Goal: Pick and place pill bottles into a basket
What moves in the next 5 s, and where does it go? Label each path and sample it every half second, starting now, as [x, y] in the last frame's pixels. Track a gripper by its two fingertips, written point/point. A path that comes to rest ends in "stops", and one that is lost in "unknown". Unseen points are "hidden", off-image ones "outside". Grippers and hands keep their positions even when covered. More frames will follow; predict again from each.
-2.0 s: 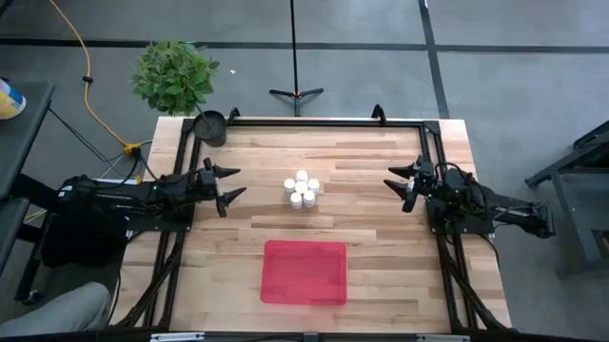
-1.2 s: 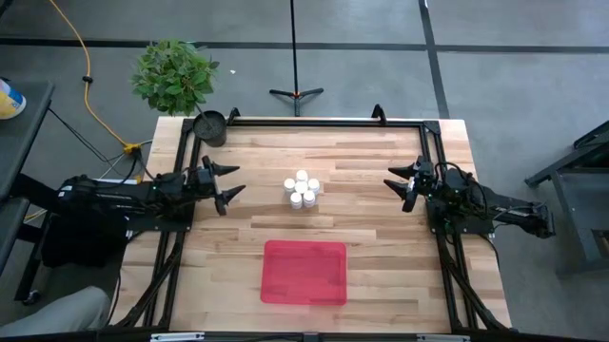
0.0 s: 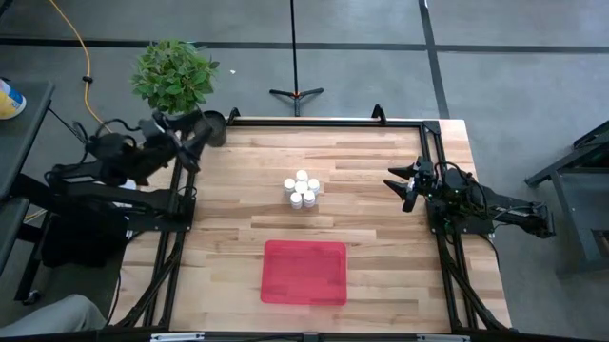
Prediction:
robot's left gripper: [202, 110]/[215, 128] [194, 99]/[205, 121] [176, 83]/[186, 104] [202, 119]/[207, 135] [231, 143]/[231, 153] [246, 170]/[245, 181] [265, 164]/[265, 181] [280, 177]/[278, 194] [286, 176]/[283, 193] [288, 167]/[287, 184] [288, 167]/[287, 184]

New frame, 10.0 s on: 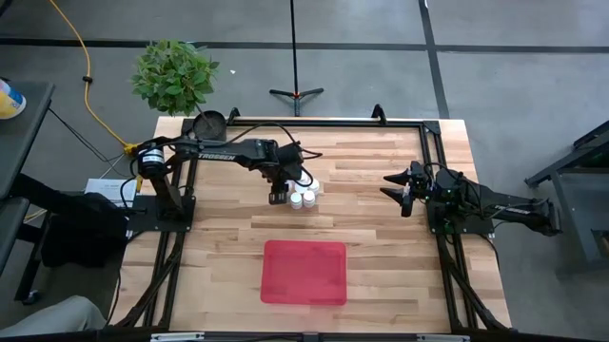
white pill bottle: [289, 187] [287, 186] [285, 178] [283, 174] [281, 164] [286, 151] [303, 146] [306, 176] [302, 232] [304, 246] [306, 260]
robot's left gripper: [286, 179]/[286, 190] [282, 178]/[282, 189] [283, 170]/[283, 182] [279, 167]/[279, 178] [281, 154]/[281, 166] [279, 138]/[281, 151] [300, 132]/[300, 146] [300, 159]/[292, 170] [301, 218]/[290, 230] [299, 270]/[290, 283] [305, 251]/[301, 266]

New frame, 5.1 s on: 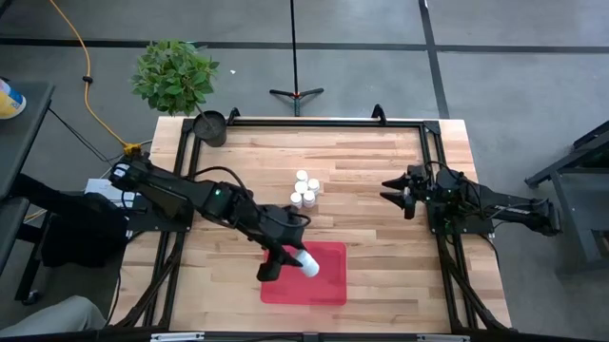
white pill bottle: [306, 263] [311, 261] [315, 259] [320, 254] [324, 254] stops
robot's left gripper: [306, 250]/[302, 265] [311, 256]/[308, 270] [315, 248]/[312, 262] [318, 241]/[316, 255] [324, 241]/[322, 255] [325, 246]/[323, 259] [329, 246]/[328, 259] [328, 248]/[326, 261] [323, 248]/[321, 261] [325, 249]/[323, 262] [329, 246]/[327, 259]

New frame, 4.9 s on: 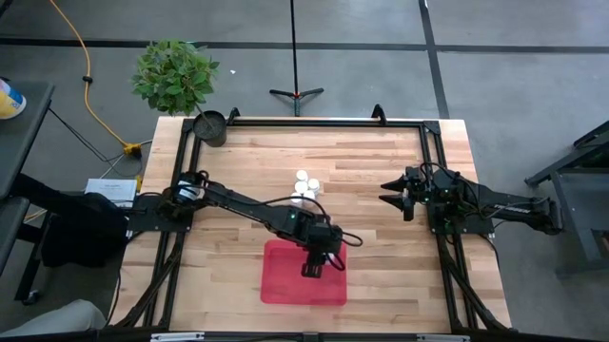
robot's left gripper: [329, 246]/[327, 259] [331, 248]/[328, 260] [331, 248]/[328, 260] [331, 247]/[327, 261] [331, 247]/[327, 261] [332, 247]/[329, 261] [345, 236]/[342, 252] [342, 214]/[342, 232] [318, 187]/[320, 204] [301, 154]/[308, 171] [267, 123]/[278, 139]

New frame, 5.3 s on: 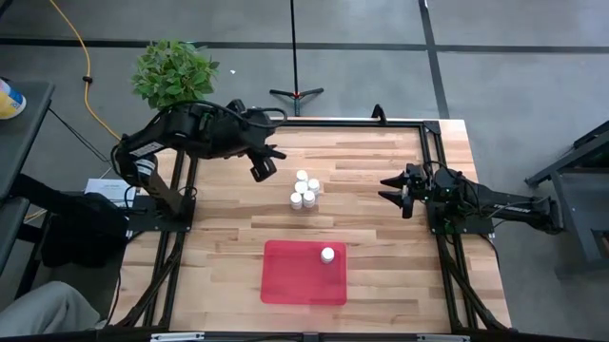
robot's left gripper: [267, 128]/[276, 145] [270, 133]/[278, 150] [279, 146]/[291, 169] [288, 157]/[299, 181] [256, 151]/[271, 169] [272, 190]/[285, 205] [280, 193]/[293, 208] [283, 187]/[297, 201] [284, 188]/[299, 203] [286, 189]/[300, 203] [289, 190]/[303, 205]

